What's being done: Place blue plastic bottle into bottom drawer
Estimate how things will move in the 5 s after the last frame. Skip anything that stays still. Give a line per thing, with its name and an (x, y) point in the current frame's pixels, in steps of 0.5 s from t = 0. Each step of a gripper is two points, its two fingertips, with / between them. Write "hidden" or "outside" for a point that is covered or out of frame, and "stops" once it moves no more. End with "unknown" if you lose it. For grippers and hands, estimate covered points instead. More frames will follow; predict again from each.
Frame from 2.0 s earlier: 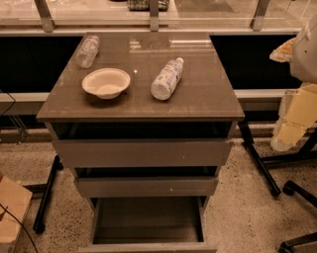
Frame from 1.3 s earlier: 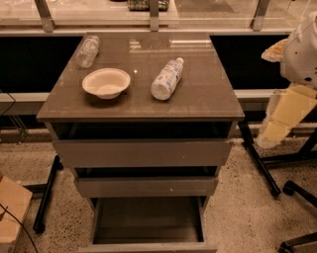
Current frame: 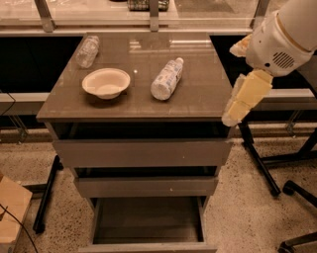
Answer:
blue-labelled plastic bottle: (167, 79) (167, 79) (167, 79) (167, 79) (167, 79) (167, 79) (160, 76) (158, 74) (156, 72) (154, 70) (154, 70)
robot gripper with yellow fingers: (227, 122)/(231, 50) (204, 120)/(211, 54) (180, 118)/(192, 58) (162, 116)/(177, 61) (155, 114)/(171, 65) (150, 110)/(168, 66) (148, 107)/(168, 66) (149, 105)/(168, 64) (148, 100)/(166, 61) (145, 96)/(162, 58) (141, 92)/(157, 55)

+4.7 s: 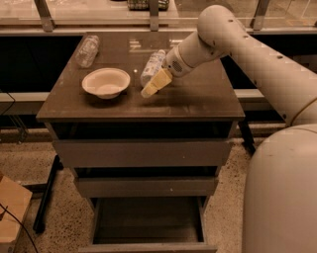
blue-labelled plastic bottle: (153, 70) (154, 70) (152, 70) (150, 70) (148, 71) (156, 69) (163, 67) (169, 74) (165, 93) (151, 131) (148, 144)
robot gripper with yellow fingers: (144, 94)/(159, 56) (140, 91)/(155, 54) (139, 89)/(153, 57) (140, 87)/(151, 61) (141, 85)/(150, 65) (154, 85)/(162, 65) (167, 85)/(175, 65) (179, 96)/(184, 68) (182, 116)/(179, 82) (170, 150)/(164, 117) (166, 162)/(160, 131)

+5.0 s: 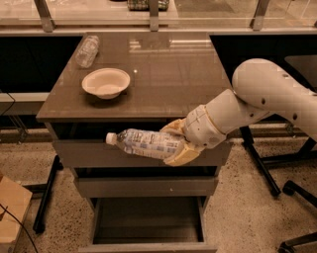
blue-labelled plastic bottle: (148, 144) (142, 170) (142, 191) (145, 209) (148, 227) (147, 227) (147, 228) (151, 228) (156, 224) (159, 221) (159, 221)
robot gripper with yellow fingers: (166, 162)/(160, 131) (160, 188)/(155, 157) (158, 208)/(155, 179) (159, 226)/(157, 198) (160, 244)/(159, 218) (158, 243)/(158, 218) (156, 244)/(158, 221) (157, 244)/(160, 223) (160, 240)/(165, 221) (162, 237)/(168, 220) (162, 237)/(168, 221)

